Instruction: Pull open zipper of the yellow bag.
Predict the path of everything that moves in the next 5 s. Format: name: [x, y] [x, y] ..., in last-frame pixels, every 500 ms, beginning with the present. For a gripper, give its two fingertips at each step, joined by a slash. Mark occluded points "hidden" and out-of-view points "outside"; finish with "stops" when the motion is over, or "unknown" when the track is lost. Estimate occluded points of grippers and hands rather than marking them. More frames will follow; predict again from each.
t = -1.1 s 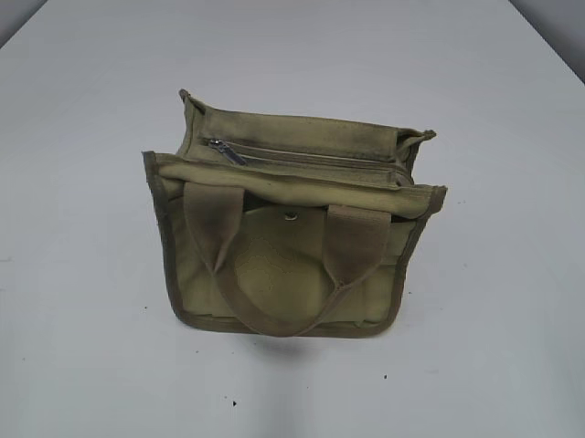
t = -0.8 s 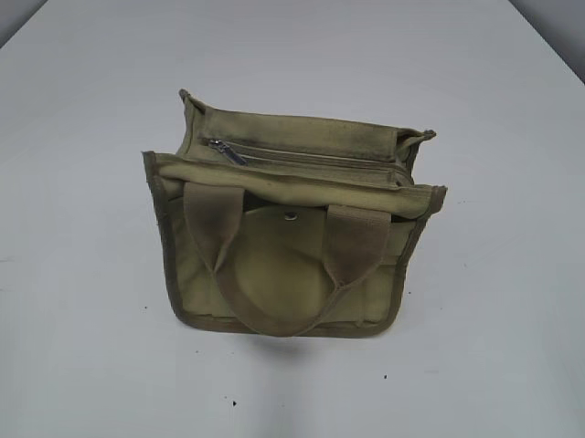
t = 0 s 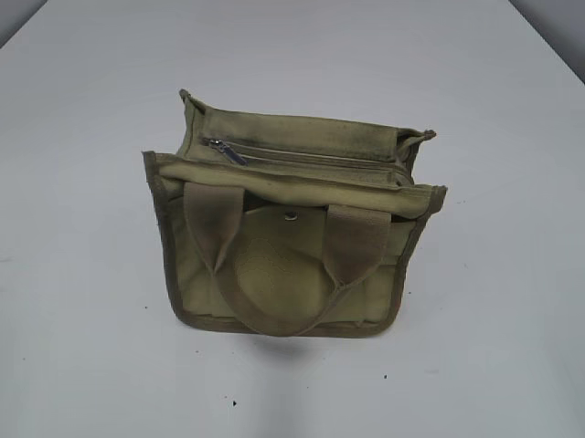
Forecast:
olive yellow canvas bag: [292, 222] [292, 222] [292, 222] [292, 221] [294, 220] [296, 219] [297, 219] [299, 219] [306, 217] [306, 215] [295, 219]
metal zipper pull: [229, 152] [229, 152] [229, 152] [229, 151] [233, 147] [237, 142] [239, 145] [256, 148] [303, 151] [447, 141] [415, 182]
left gripper: outside outside outside [106, 120]/[88, 147] [166, 107]/[155, 126] [226, 94]/[222, 105] [230, 94]/[226, 104] [232, 94]/[229, 104] [236, 93]/[234, 105] [234, 90]/[231, 101] [232, 88]/[229, 100]
right gripper: outside outside outside outside outside [246, 95]/[316, 88] [241, 132]/[277, 136] [255, 156]/[268, 166] [303, 154]/[315, 162] [452, 143]/[465, 148] [454, 147]/[510, 135]

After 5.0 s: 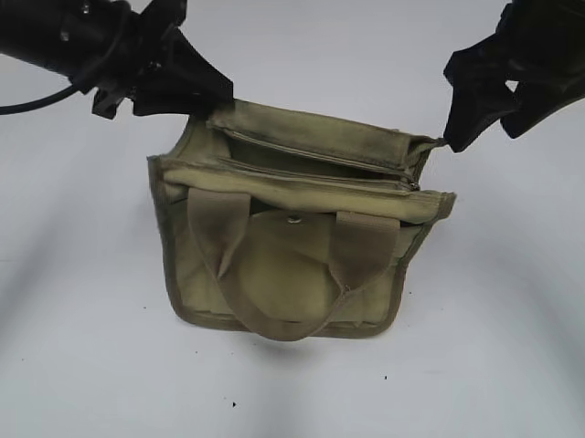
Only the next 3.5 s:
left gripper: [232, 88]/[229, 100] [92, 40]/[53, 62] outside outside outside outside outside outside
right gripper: [453, 148]/[513, 134] [564, 253]/[582, 275] outside outside outside outside outside outside

